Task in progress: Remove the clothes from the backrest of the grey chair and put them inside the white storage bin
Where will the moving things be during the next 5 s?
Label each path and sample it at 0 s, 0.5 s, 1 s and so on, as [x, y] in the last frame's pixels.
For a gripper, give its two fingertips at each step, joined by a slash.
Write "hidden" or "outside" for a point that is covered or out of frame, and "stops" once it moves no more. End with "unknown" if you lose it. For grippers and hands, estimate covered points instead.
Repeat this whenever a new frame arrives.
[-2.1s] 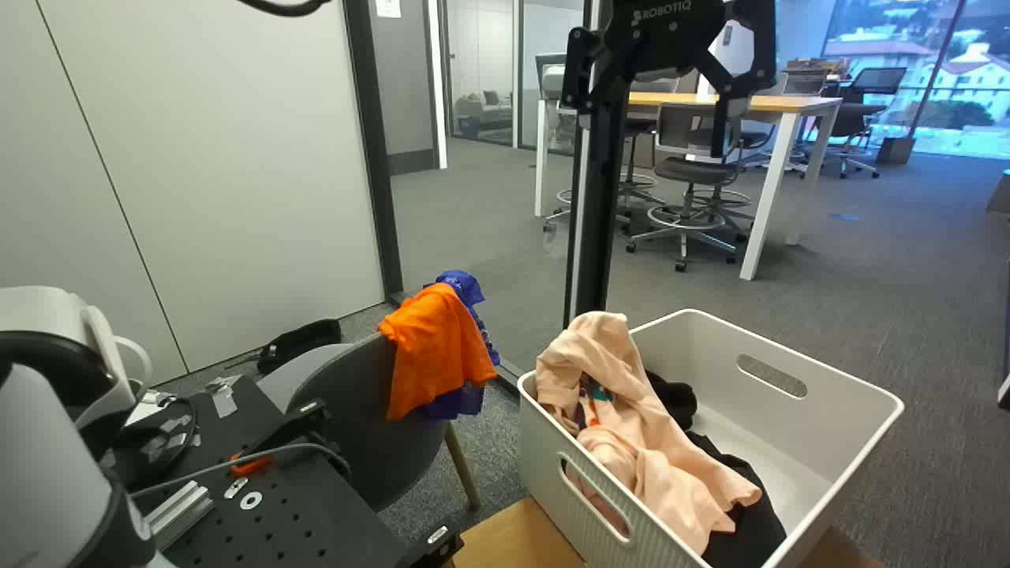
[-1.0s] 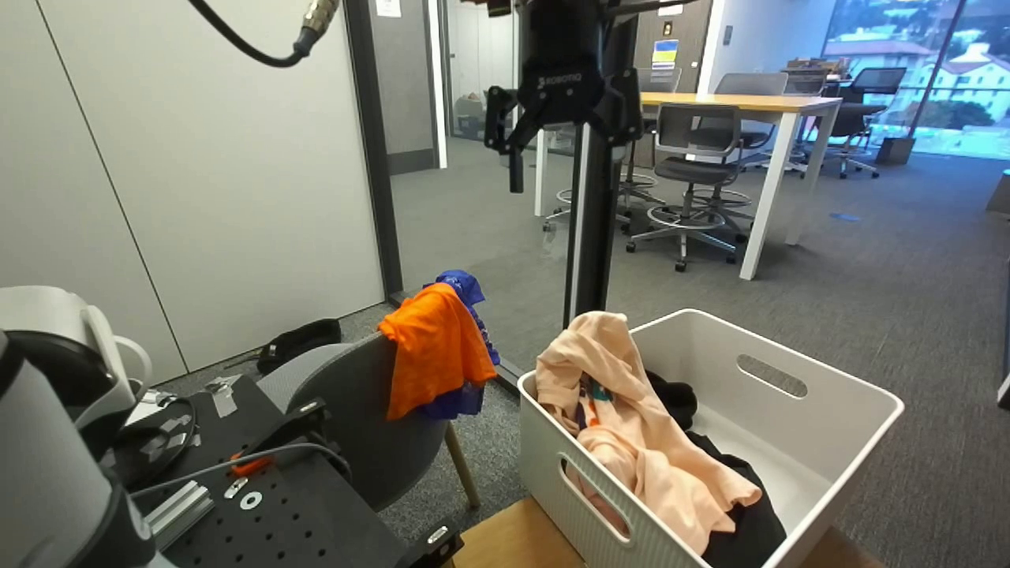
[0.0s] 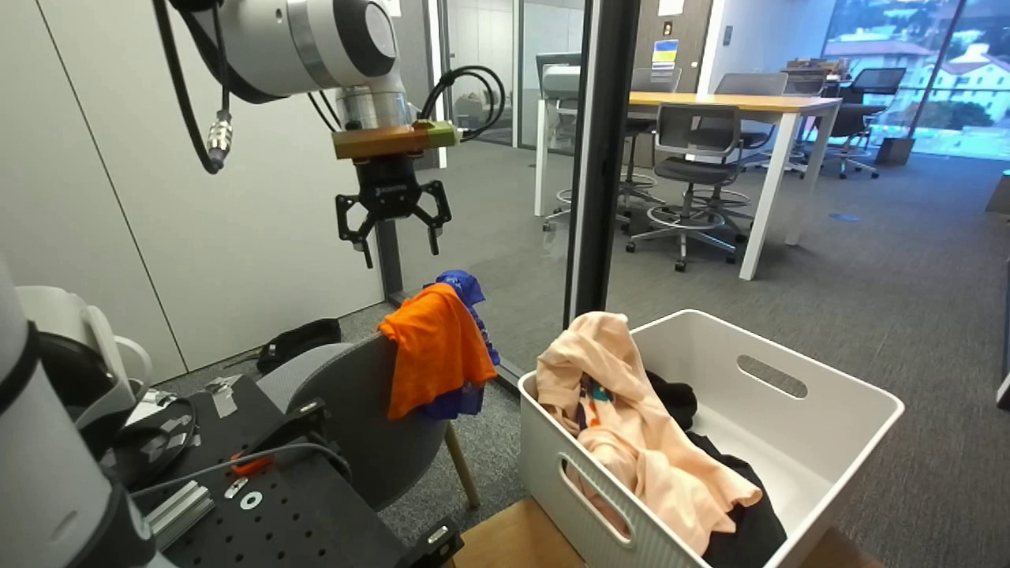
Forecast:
gripper: [432, 254]/[373, 267] [398, 265]/[346, 284] [385, 285]/[336, 304] [397, 289]/[352, 313] [406, 300]/[363, 326] [412, 309]/[369, 336] [415, 306]/[375, 336] [416, 306]/[377, 337] [416, 306]/[377, 337] [413, 313]/[392, 330] [408, 319]/[403, 323]

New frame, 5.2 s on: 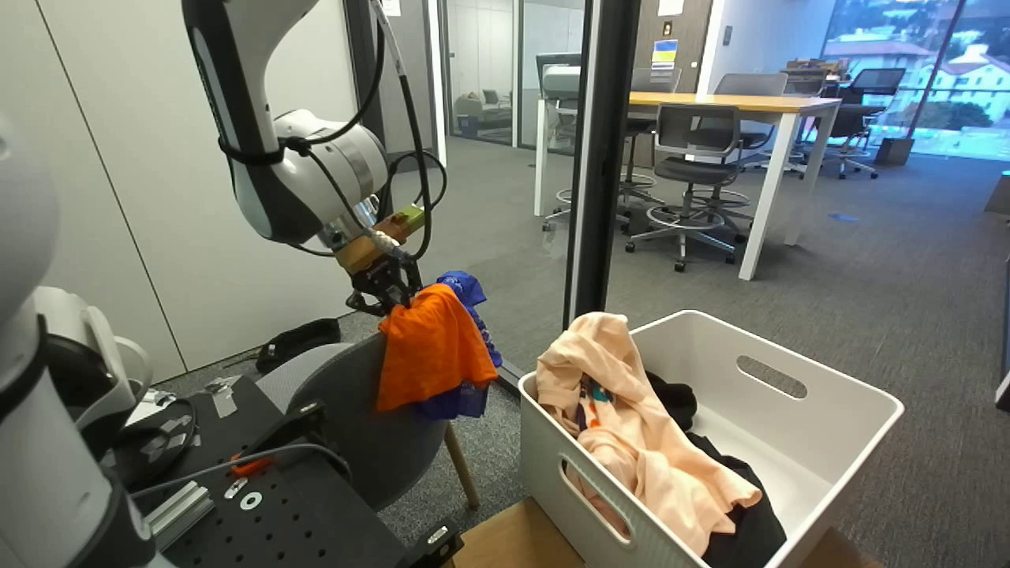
orange cloth: [434, 346] [431, 345] [458, 326] [548, 282] [683, 265] [780, 360] [742, 435] [731, 462] [728, 470] stops
blue printed cloth: [456, 347] [453, 349] [457, 368] [540, 334] [669, 307] [739, 395] [716, 432] [709, 433] stops
gripper: [409, 319]/[403, 323] [413, 310]/[409, 315] [461, 280]/[457, 285] [544, 208]/[540, 215] [719, 152]/[713, 163] [810, 254]/[799, 263] [761, 372]/[748, 376] [732, 410]/[720, 412] [688, 413]/[637, 407] [670, 337]/[583, 317] [607, 242]/[516, 225]

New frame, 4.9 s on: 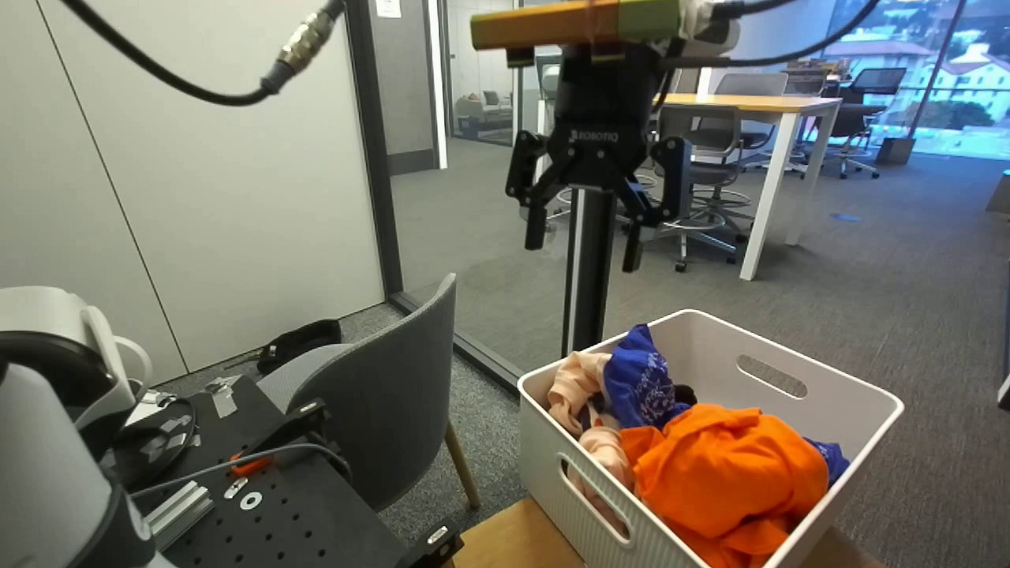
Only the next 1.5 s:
gripper: [628, 268]/[537, 249] [536, 197]/[452, 178] [484, 220]/[413, 192] [479, 228]/[411, 198]

